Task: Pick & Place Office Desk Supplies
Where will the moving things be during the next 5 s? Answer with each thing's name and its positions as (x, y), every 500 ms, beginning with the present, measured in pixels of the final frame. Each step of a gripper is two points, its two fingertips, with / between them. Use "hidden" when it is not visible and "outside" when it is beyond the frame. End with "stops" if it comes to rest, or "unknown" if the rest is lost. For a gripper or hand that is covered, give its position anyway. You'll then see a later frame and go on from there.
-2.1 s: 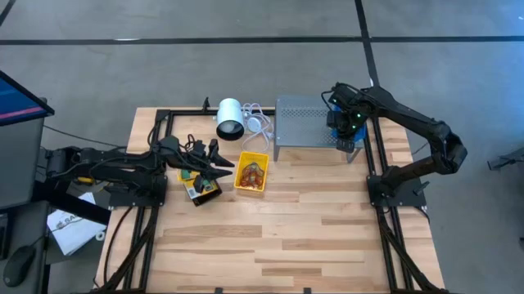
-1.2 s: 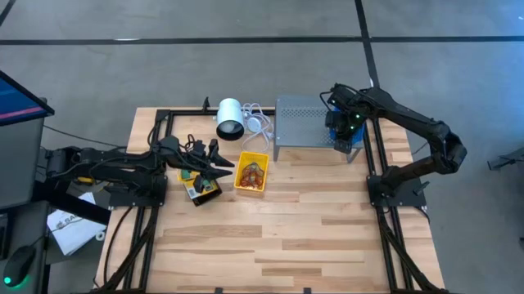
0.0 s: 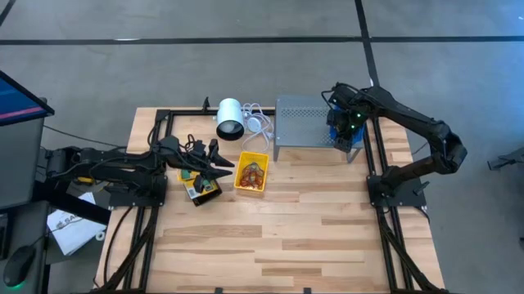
robot's left gripper: (235, 166)/(233, 172) (235, 166)/(233, 172) (235, 166)/(233, 172) (235, 178)/(233, 183) (233, 189)/(232, 195) (238, 188)/(236, 195) (240, 184)/(239, 190) (246, 184)/(243, 195) (249, 185)/(246, 197) (251, 185)/(248, 198) (255, 191)/(253, 201)
robot's right gripper: (337, 144)/(340, 134) (338, 138)/(342, 128) (322, 150)/(324, 140) (295, 150)/(294, 138) (334, 154)/(331, 145) (329, 168)/(326, 158) (323, 171)/(321, 161) (321, 176)/(318, 166) (322, 182)/(318, 172) stops

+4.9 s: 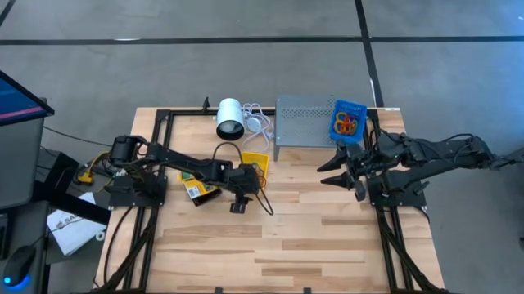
yellow basket with rubber bands: (252, 172) (253, 174) (258, 178) (262, 183) (269, 186) (275, 190) stops
robot's left gripper: (254, 190)/(252, 200) (256, 193)/(255, 198) (260, 197)/(259, 198) (264, 203)/(264, 204) (277, 207)/(277, 207) (280, 210)/(280, 211) (281, 206)/(279, 215) (275, 189)/(273, 203) (243, 167)/(242, 178) (232, 162)/(231, 174) (232, 164)/(231, 175)
robot's right gripper: (320, 182)/(317, 172) (317, 183)/(314, 173) (317, 183)/(314, 173) (316, 184)/(313, 174) (309, 187)/(307, 177) (309, 187)/(306, 178) (310, 192)/(307, 183) (310, 193)/(307, 184) (298, 192)/(298, 185) (281, 209)/(284, 200) (276, 215)/(278, 207)

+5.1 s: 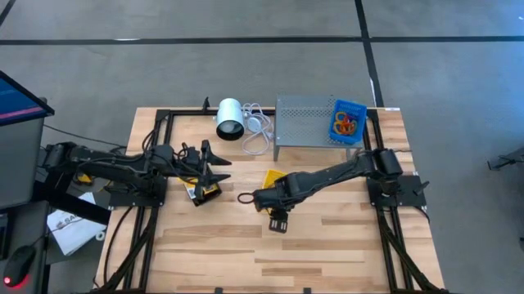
yellow basket with rubber bands: (277, 191) (277, 191) (277, 191) (277, 191) (277, 190) (277, 189) (277, 192) (278, 199) (279, 200) (284, 182) (292, 154)
robot's right gripper: (277, 215)/(278, 206) (270, 211)/(272, 202) (268, 211)/(271, 202) (271, 214)/(274, 205) (273, 214)/(276, 206) (275, 209)/(275, 208) (278, 213)/(278, 212) (278, 220)/(278, 220) (280, 221)/(280, 221) (281, 215)/(281, 215) (292, 187)/(292, 187)

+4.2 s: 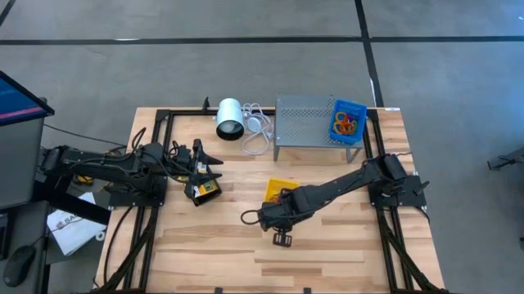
yellow basket with rubber bands: (279, 199) (287, 171) (296, 143) (303, 120) (309, 118) (314, 116) (317, 117) (315, 119) stops
robot's left gripper: (224, 163)/(223, 174) (224, 163)/(223, 174) (224, 162)/(222, 173) (223, 157)/(223, 168) (223, 152)/(224, 163) (222, 148)/(224, 158) stops
robot's right gripper: (280, 221)/(280, 221) (284, 206)/(284, 206) (297, 174)/(297, 174) (299, 139)/(299, 139) (302, 129)/(302, 129) (310, 134)/(310, 134) (314, 136)/(314, 136) (312, 140)/(312, 140) (314, 144)/(315, 141) stops

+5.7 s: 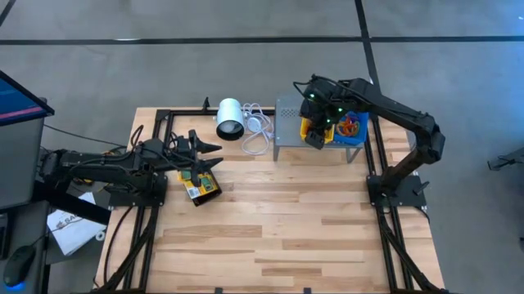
robot's left gripper: (222, 147)/(224, 158) (223, 153)/(224, 163) (223, 153)/(224, 163) (223, 152)/(224, 163) (223, 152)/(224, 163) (224, 156)/(224, 166) (222, 163)/(221, 173) (222, 167)/(220, 177) (219, 190)/(220, 198) (213, 199)/(217, 207) (210, 200)/(214, 206)
robot's right gripper: (307, 139)/(310, 131) (309, 134)/(313, 126) (316, 127)/(322, 118) (320, 123)/(326, 113) (320, 120)/(326, 109) (299, 122)/(305, 112) (327, 123)/(329, 114) (343, 156)/(342, 148) (334, 172)/(332, 163) (331, 174)/(329, 165) (334, 183)/(330, 173)

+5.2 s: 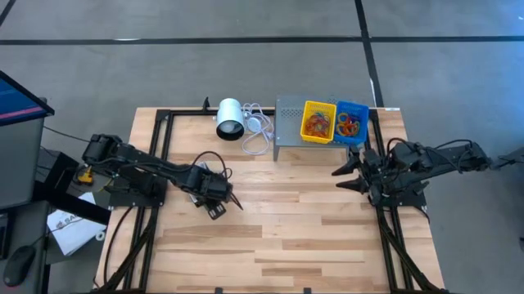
black tray with yellow boxes: (200, 185) (203, 185) (214, 187) (228, 190) (241, 192) (253, 194) stops
robot's left gripper: (211, 198)/(215, 203) (213, 199)/(214, 202) (225, 204)/(225, 204) (238, 211)/(238, 211) (254, 215)/(254, 216) (261, 216)/(261, 217) (257, 217)/(257, 219) (259, 213)/(260, 223) (264, 201)/(264, 211) (237, 164)/(237, 175) (225, 160)/(224, 172)
robot's right gripper: (335, 185)/(331, 176) (335, 185)/(331, 175) (336, 184)/(332, 174) (336, 184)/(332, 174) (328, 187)/(325, 177) (333, 184)/(329, 174) (335, 183)/(330, 174) (334, 183)/(330, 174) (332, 184)/(328, 174) (309, 194)/(307, 185) (279, 213)/(279, 204)

